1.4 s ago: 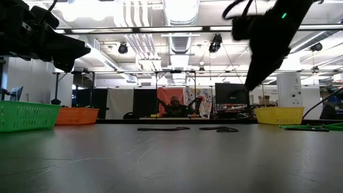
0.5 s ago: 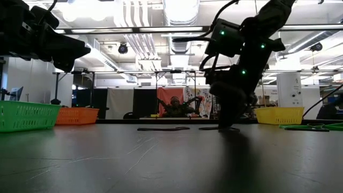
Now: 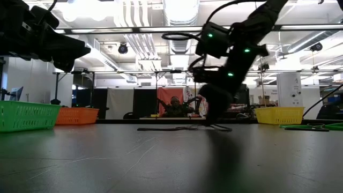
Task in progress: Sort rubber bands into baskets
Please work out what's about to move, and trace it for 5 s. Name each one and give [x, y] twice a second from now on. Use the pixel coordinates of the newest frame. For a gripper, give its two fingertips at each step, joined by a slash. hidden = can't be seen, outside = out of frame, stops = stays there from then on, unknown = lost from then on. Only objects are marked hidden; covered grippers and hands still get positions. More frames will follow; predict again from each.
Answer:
black rubber band: [207, 127] [175, 125] [143, 124] [130, 124] [131, 125] [131, 125] [131, 125] [131, 125] [131, 125] [130, 125] [102, 104]
left gripper: [91, 50]/[85, 43] [91, 50]/[85, 43] [91, 50]/[85, 43] [93, 47]/[86, 40] [96, 42]/[89, 33] [106, 60]/[103, 52] [121, 94]/[123, 88] [128, 116]/[134, 115] [128, 125]/[134, 127] [128, 125]/[131, 126] [101, 98]/[103, 98]
right gripper: [208, 125]/[206, 125] [173, 123]/[173, 122] [138, 120]/[139, 120] [133, 102]/[137, 103] [148, 74]/[155, 77] [168, 65]/[176, 68] [192, 67]/[199, 72] [195, 78]/[202, 82] [187, 88]/[192, 92] stops

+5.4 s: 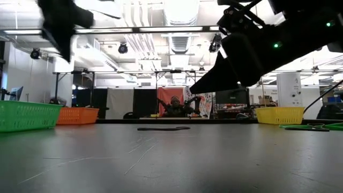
black rubber band: [68, 77] [19, 94] hidden hidden hidden hidden hidden hidden hidden hidden hidden
black rubber band: [163, 129] [163, 129] [163, 129] [163, 129] [163, 129] [163, 129] [163, 129] [163, 129] [164, 129] [161, 128] [148, 120]
left gripper: [69, 62]/[70, 62] [17, 80]/[18, 80] [26, 103]/[27, 103] [30, 112]/[24, 112] [46, 96]/[43, 96] [99, 73]/[99, 71] [147, 79]/[153, 74] [164, 115]/[170, 115] [172, 129]/[177, 130] [169, 127]/[171, 128] [155, 114]/[156, 114]
right gripper: [190, 90]/[193, 93] [199, 85]/[203, 90] [199, 85]/[203, 90] [200, 86]/[204, 91] [207, 89]/[211, 93] [212, 87]/[216, 92] [214, 82]/[218, 87] [213, 78]/[217, 82] stops

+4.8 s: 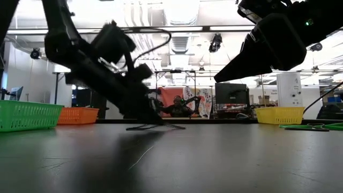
black rubber band: [156, 127] [137, 109] [118, 92] [109, 98] [106, 120] [105, 129] [104, 130] stops
left gripper: [162, 124]/[164, 124] [143, 98]/[145, 97] [124, 71]/[126, 70] [115, 81]/[117, 81] [112, 116]/[114, 116] [110, 129]/[112, 130] [111, 130]/[113, 130] [113, 130]/[114, 131] [115, 129]/[114, 131] [116, 129]/[114, 132] [113, 130]/[111, 131]
right gripper: [214, 78]/[217, 82] [214, 78]/[217, 82] [214, 78]/[218, 82] [214, 78]/[218, 83] [214, 78]/[218, 83] [214, 78]/[218, 83] [214, 78]/[218, 83] [215, 80]/[218, 84] [216, 82]/[219, 86] stops

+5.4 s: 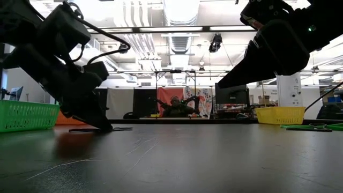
black rubber band: [101, 130] [98, 115] [78, 87] [40, 72] [16, 81] [14, 96] hidden hidden hidden hidden hidden
left gripper: [112, 129]/[111, 130] [108, 104]/[107, 104] [85, 66]/[84, 67] [53, 47]/[52, 47] [26, 62]/[25, 62] [18, 86]/[17, 86] [17, 97]/[16, 97] [15, 108]/[12, 108] [19, 100]/[11, 100] [63, 61]/[60, 59] [106, 21]/[109, 19]
right gripper: [217, 84]/[220, 88] [217, 84]/[220, 88] [217, 84]/[220, 88] [217, 84]/[220, 88] [217, 84]/[220, 88] [216, 84]/[219, 89] [215, 84]/[219, 89] [215, 84]/[219, 89] [221, 85]/[224, 90] [263, 92]/[268, 95] [304, 100]/[311, 100]

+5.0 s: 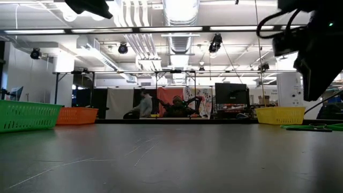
black rubber band: [308, 129] [308, 129] [308, 129] [308, 129] [292, 123] [248, 116] [201, 123] [153, 131] stops
left gripper: [109, 19]/[112, 16] [107, 40]/[110, 37] [111, 51]/[114, 48] [111, 51]/[114, 48] [108, 48]/[111, 45] [105, 45]/[108, 42] [103, 49]/[107, 46] [102, 54]/[106, 51] [124, 84]/[130, 82] [145, 114]/[153, 112] [158, 120]/[168, 120]
right gripper: [307, 100]/[314, 100] [329, 124]/[314, 123] [329, 131]/[316, 129] [328, 133]/[320, 132] [300, 122]/[297, 122] [241, 108]/[240, 108] [188, 112]/[190, 112] [135, 116]/[140, 117] [161, 87]/[165, 90] [186, 58]/[190, 63] [188, 59]/[192, 65]

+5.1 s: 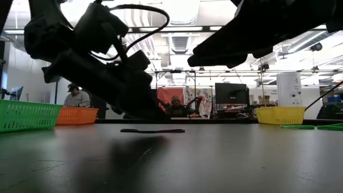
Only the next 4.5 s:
black rubber band: [153, 131] [154, 131] [155, 131] [151, 126] [109, 105] [60, 87] [30, 95] [26, 104] hidden [31, 103]
left gripper: [161, 121]/[171, 120] [174, 129]/[183, 130] [180, 131]/[184, 132] [175, 123]/[177, 123] [129, 93]/[130, 93] [77, 69]/[77, 69] [44, 90]/[43, 90] [34, 111]/[30, 111] [36, 113]/[29, 113] [43, 108]/[38, 108]
right gripper: [188, 61]/[191, 66] [188, 61]/[192, 67] [189, 63]/[193, 69] [196, 53]/[200, 58] [200, 53]/[204, 57] [203, 58]/[207, 62] [208, 67]/[212, 72] stops

